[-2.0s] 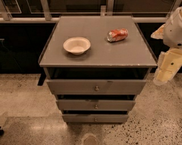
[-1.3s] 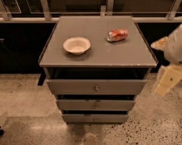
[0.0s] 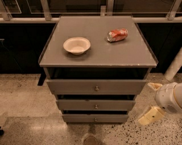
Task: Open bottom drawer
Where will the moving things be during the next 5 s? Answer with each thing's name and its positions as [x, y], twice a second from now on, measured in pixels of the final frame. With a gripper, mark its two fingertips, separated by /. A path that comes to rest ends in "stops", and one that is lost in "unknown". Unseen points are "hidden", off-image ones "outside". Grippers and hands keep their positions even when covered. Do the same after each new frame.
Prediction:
robot gripper with yellow fingers: [148, 84]/[138, 124] [148, 103]/[133, 136] [142, 113]/[127, 142] [142, 113]/[126, 142] [140, 115]/[123, 143] [129, 116]/[116, 142] [123, 116]/[111, 140] [119, 120]/[111, 135] [113, 126]/[112, 129] [111, 127]/[110, 129] [109, 128]/[109, 130]

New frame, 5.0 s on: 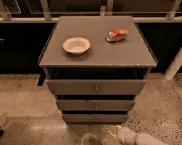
robot gripper with yellow fingers: [109, 128]/[109, 130] [110, 126]/[109, 128] [110, 126]/[109, 128] [109, 124]/[108, 126] [107, 120]/[106, 121] [107, 116]/[107, 117] [108, 116]/[107, 117] [108, 115]/[107, 116] [109, 113]/[108, 114] stops

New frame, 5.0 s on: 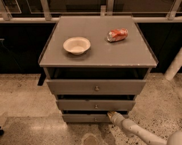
robot gripper with yellow fingers: [108, 112]/[107, 114] [108, 112]/[107, 114] [108, 112]/[107, 114] [108, 115]/[107, 117] [108, 121]/[108, 123] [109, 121]/[109, 122] [109, 117]/[109, 118] [110, 116]/[109, 117] [109, 115]/[108, 116] [108, 114]/[108, 116] [107, 114]/[107, 115]

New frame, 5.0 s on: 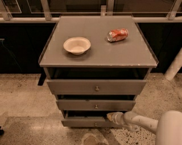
grey drawer with metal knob: [96, 120] [96, 120] [96, 120] [96, 121] [96, 121] [96, 122] [96, 123] [96, 124] [96, 125] [96, 127] [96, 128]
robot gripper with yellow fingers: [107, 114]/[107, 115] [106, 114]/[106, 116] [106, 114]/[106, 116] [107, 117]/[107, 118] [110, 120]/[110, 121] [111, 121]/[110, 122] [111, 121]/[110, 123] [112, 123]/[111, 124] [113, 125]/[112, 127] [113, 128]/[113, 129] [113, 131]/[112, 132]

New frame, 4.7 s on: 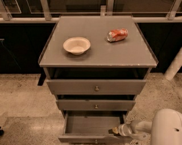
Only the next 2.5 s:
robot gripper with yellow fingers: [113, 128]/[113, 130] [113, 132]/[112, 134] [111, 131]/[110, 133] [109, 130]/[108, 132] [109, 131]/[109, 133] [118, 127]/[102, 137]

